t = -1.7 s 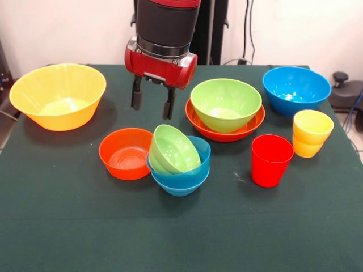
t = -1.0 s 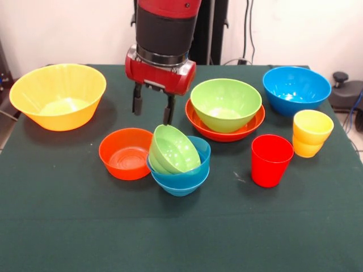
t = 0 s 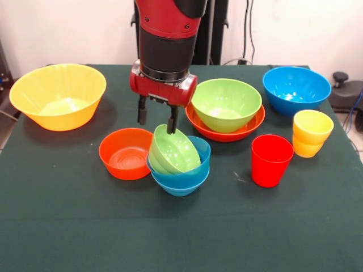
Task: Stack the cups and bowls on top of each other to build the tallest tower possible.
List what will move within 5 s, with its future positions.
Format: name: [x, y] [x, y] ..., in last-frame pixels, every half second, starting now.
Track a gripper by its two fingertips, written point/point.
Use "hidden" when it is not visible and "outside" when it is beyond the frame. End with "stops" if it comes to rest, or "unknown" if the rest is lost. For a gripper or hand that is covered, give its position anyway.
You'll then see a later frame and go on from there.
small green bowl: [174, 151] [174, 151] [174, 151] [174, 151] [174, 151] [179, 151] [179, 151] [180, 148] [179, 140] [185, 139] [196, 136]
gripper: [168, 133]/[147, 126] [167, 137]/[146, 130] [168, 146]/[147, 139] [170, 148]/[150, 142] [172, 150]/[152, 144] [162, 147]/[162, 147] [161, 147]/[161, 147] [160, 143]/[160, 143] [157, 135]/[157, 135] [162, 136]/[162, 136] [179, 134]/[179, 134]

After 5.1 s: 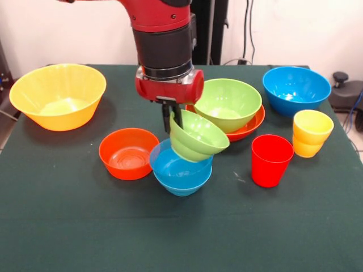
small green bowl: [197, 136] [215, 135] [223, 137] [218, 134] [207, 128] [203, 136] [185, 158] stops
gripper: [174, 134]/[174, 134] [193, 134]/[193, 134] [201, 137]/[201, 137] [198, 133]/[198, 133] [187, 126]/[187, 126] [184, 124]/[184, 124] [196, 125]/[175, 123] [197, 124]/[177, 123] [207, 118]/[185, 117] [235, 96]/[213, 96] [234, 82]/[214, 81]

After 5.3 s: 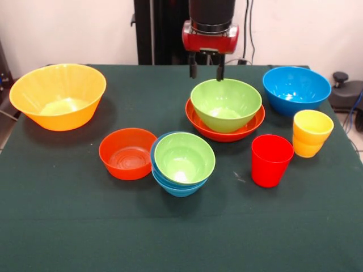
gripper: [219, 81]/[200, 79] [212, 87]/[193, 85] [203, 96]/[186, 93] [202, 100]/[185, 97] [199, 99]/[183, 96] [196, 100]/[180, 97] [194, 100]/[177, 97] [188, 94]/[170, 91] [187, 92]/[169, 89] [190, 93]/[172, 90] [185, 94]/[167, 91]

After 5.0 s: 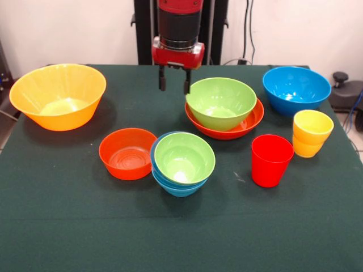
large green bowl: [221, 104] [221, 104] [221, 104] [221, 104] [221, 104] [221, 104] [221, 104] [224, 104] [229, 106] [231, 106] [228, 103]
gripper: [189, 94]/[171, 92] [173, 91]/[155, 87] [165, 86]/[147, 82] [170, 89]/[152, 86] [171, 92]/[154, 89] [171, 94]/[155, 90] [178, 94]/[161, 91] [185, 94]/[169, 91] [192, 94]/[175, 91] [195, 94]/[178, 91] [193, 100]/[176, 97]

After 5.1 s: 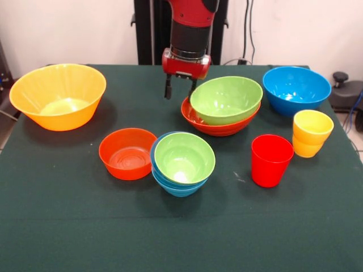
large green bowl: [226, 101] [226, 98] [227, 97] [231, 100] [237, 101] [241, 101] [242, 100] [246, 100] [255, 98] [263, 98] [268, 102]
shallow orange dish: [221, 112] [221, 110] [221, 110] [225, 109] [229, 110] [234, 110] [235, 109] [238, 109] [247, 109] [256, 109] [261, 112]
large blue bowl: [296, 91] [296, 91] [296, 91] [296, 91] [296, 91] [297, 91] [299, 91] [301, 90] [307, 87] [310, 84] [311, 84]
gripper: [191, 102]/[175, 99] [188, 105]/[172, 102] [188, 105]/[172, 102] [191, 105]/[174, 102] [195, 107]/[178, 103] [201, 108]/[183, 104] [203, 112]/[185, 109] [205, 115]/[188, 113] [221, 119]/[204, 119] [228, 118]/[226, 118] [231, 116]/[229, 116]

